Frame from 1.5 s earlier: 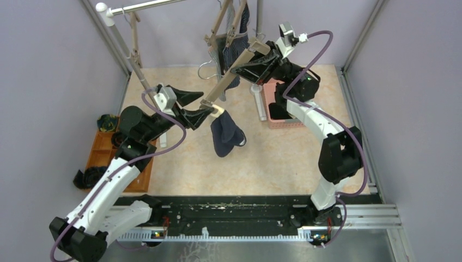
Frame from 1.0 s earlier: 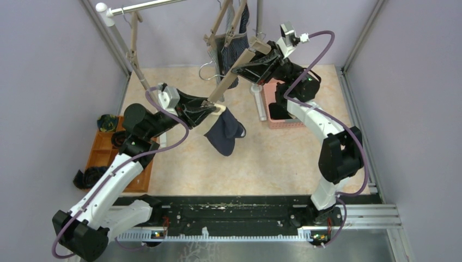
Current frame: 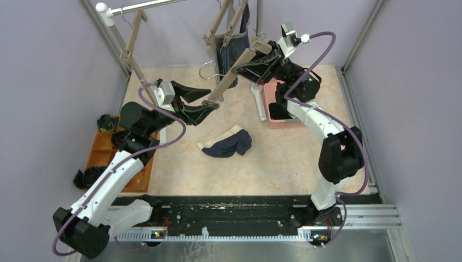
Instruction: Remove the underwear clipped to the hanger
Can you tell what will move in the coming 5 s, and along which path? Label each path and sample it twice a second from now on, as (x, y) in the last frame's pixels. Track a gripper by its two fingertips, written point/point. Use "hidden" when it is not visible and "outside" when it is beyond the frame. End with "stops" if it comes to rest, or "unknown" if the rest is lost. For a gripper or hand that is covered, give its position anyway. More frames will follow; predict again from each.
wooden clip hanger: (232, 73) (231, 72) (230, 72) (197, 59) (161, 45) (167, 47) (182, 45) (167, 30) (152, 23) stops
robot's left gripper: (211, 91)/(217, 104) (220, 92)/(222, 97) (218, 93)/(218, 94) (187, 71)/(188, 72) (162, 76)/(164, 76) (164, 72)/(166, 72) (178, 65)/(179, 65) (165, 46)/(166, 46) (153, 39)/(154, 39) (155, 34)/(157, 34) (155, 31)/(156, 31)
robot's right gripper: (231, 66)/(231, 64) (230, 67)/(229, 65) (229, 66)/(228, 64) (224, 78)/(225, 59) (239, 73)/(256, 55) (250, 108)/(266, 95) (250, 119)/(266, 107) (249, 121)/(264, 110) (248, 129)/(263, 118) (247, 135)/(261, 124) (247, 149)/(261, 138)

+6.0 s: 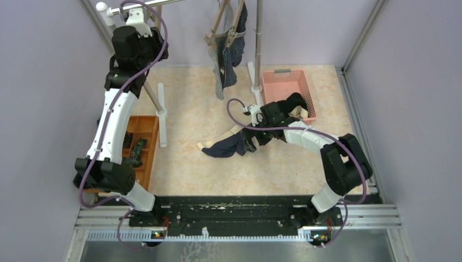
navy underwear with cream waistband: (227, 143) (227, 143) (227, 143) (227, 143) (224, 143) (249, 128) (271, 108) (281, 96) (283, 98) (285, 101) (286, 102)
grey striped underwear: (220, 55) (223, 54) (222, 53) (225, 53) (223, 52) (226, 52) (226, 52) (226, 52) stops
robot's left gripper: (155, 45)/(167, 43) (148, 40)/(165, 38) (141, 45)/(158, 43) (128, 50)/(148, 47) (134, 49)/(153, 48) (176, 33)/(191, 37) (196, 22)/(211, 26) (203, 16)/(219, 20) (213, 12)/(228, 16) (212, 15)/(227, 18) (214, 12)/(226, 14)
robot's right gripper: (245, 149)/(259, 138) (244, 149)/(257, 138) (243, 149)/(257, 138) (241, 150)/(254, 139) (242, 146)/(242, 145) (250, 126)/(250, 126) (270, 93)/(271, 93) (304, 62)/(305, 62) (294, 80)/(295, 80) (286, 89)/(289, 89) (280, 93)/(294, 90)

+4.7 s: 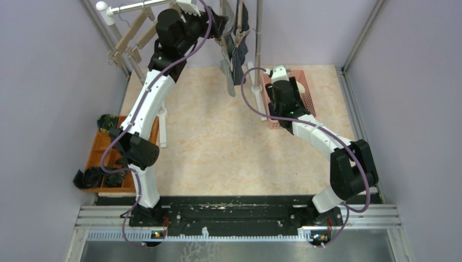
wooden clip hanger: (222, 20) (222, 19) (222, 17) (220, 15) (217, 14) (210, 14) (200, 19) (196, 35) (190, 55) (195, 83) (211, 108)
grey striped underwear: (227, 51) (226, 47) (225, 42) (225, 34) (224, 27) (219, 27) (211, 32) (203, 54) (197, 83) (200, 111) (212, 135)
robot's left gripper: (211, 14)/(227, 17) (216, 13)/(226, 14) (212, 13)/(224, 14) (216, 17)/(224, 17) (218, 17)/(220, 17) (210, 11)/(213, 12) (199, 17)/(201, 17) (191, 43)/(193, 43) (185, 69)/(187, 69) (177, 101)/(179, 102) (197, 120)/(198, 122)
robot's right gripper: (280, 93)/(294, 90) (280, 93)/(295, 89) (280, 87)/(296, 84) (280, 86)/(298, 83) (279, 89)/(297, 85) (277, 91)/(293, 87) (275, 93)/(291, 88) (275, 93)/(291, 88) (267, 77)/(286, 70) (263, 65)/(280, 56) (243, 80)/(251, 68)

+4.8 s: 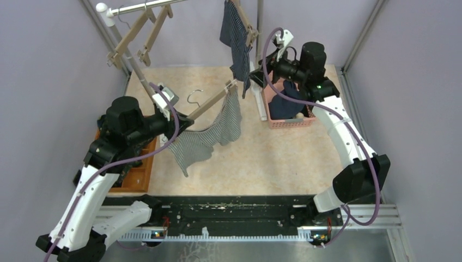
wooden clip hanger: (206, 106) (219, 112) (221, 113) (221, 112) (223, 111) (226, 111) (226, 108) (221, 103) (219, 101) (223, 110) (222, 115)
grey striped underwear: (209, 133) (217, 139) (219, 142) (220, 140) (224, 139) (227, 136) (224, 135) (222, 130) (220, 128) (225, 134) (228, 136)
robot's left gripper: (192, 120)/(194, 121) (203, 123)/(204, 124) (202, 124)/(203, 126) (199, 123)/(200, 125) (204, 122)/(205, 124) (207, 122)/(208, 124) (208, 119)/(208, 121) (202, 112)/(203, 114) (201, 113)/(202, 115) (205, 119)/(205, 121) (206, 126)/(207, 128)
robot's right gripper: (247, 74)/(258, 62) (242, 91)/(246, 76) (253, 93)/(258, 72) (261, 105)/(263, 78) (257, 106)/(254, 81) (254, 102)/(247, 84) (255, 101)/(249, 84) (250, 75)/(246, 61) (241, 75)/(249, 55) (244, 92)/(250, 70) (249, 96)/(253, 72)

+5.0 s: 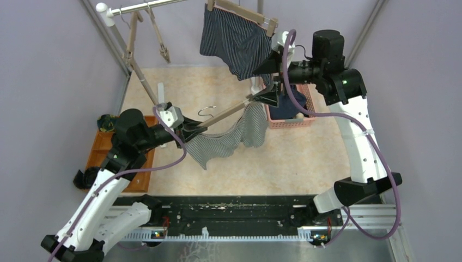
wooden clip hanger: (222, 115) (224, 111) (227, 114) (227, 114) (227, 113) (227, 112) (227, 112) (223, 104) (216, 93) (224, 81) (230, 73)
grey striped underwear: (228, 136) (229, 134) (232, 138) (232, 138) (230, 138) (227, 142) (224, 145) (209, 147) (205, 143) (215, 133) (220, 133)
robot's left gripper: (206, 125)/(207, 127) (208, 122)/(209, 124) (211, 125)/(211, 127) (210, 125)/(211, 127) (211, 123)/(211, 125) (211, 123)/(212, 125) (211, 122)/(212, 124) (210, 121)/(211, 122) (200, 106)/(201, 108) (217, 94)/(218, 96) (223, 88)/(224, 90)
robot's right gripper: (249, 97)/(252, 73) (251, 107)/(252, 83) (250, 105)/(251, 83) (250, 104)/(251, 84) (250, 101)/(251, 87) (250, 101)/(250, 87) (250, 94)/(250, 93) (248, 101)/(250, 85) (249, 89)/(252, 75) (236, 85)/(237, 72) (234, 76)/(235, 66)

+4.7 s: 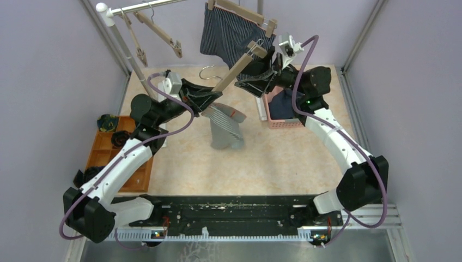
grey striped underwear: (226, 126) (214, 139) (227, 130) (225, 138) (228, 135) (229, 133) (231, 133) (234, 132) (235, 133) (231, 134) (227, 136)
robot's left gripper: (221, 90)/(222, 92) (223, 87)/(224, 89) (223, 88)/(224, 90) (225, 88)/(226, 90) (217, 83)/(223, 102) (210, 91)/(219, 108) (209, 94)/(216, 105) (214, 99)/(216, 104) stops
robot's right gripper: (235, 82)/(236, 69) (233, 73)/(234, 63) (236, 69)/(235, 60) (232, 64)/(232, 64) (229, 67)/(229, 65) (232, 66)/(232, 65) (236, 66)/(236, 65) stops

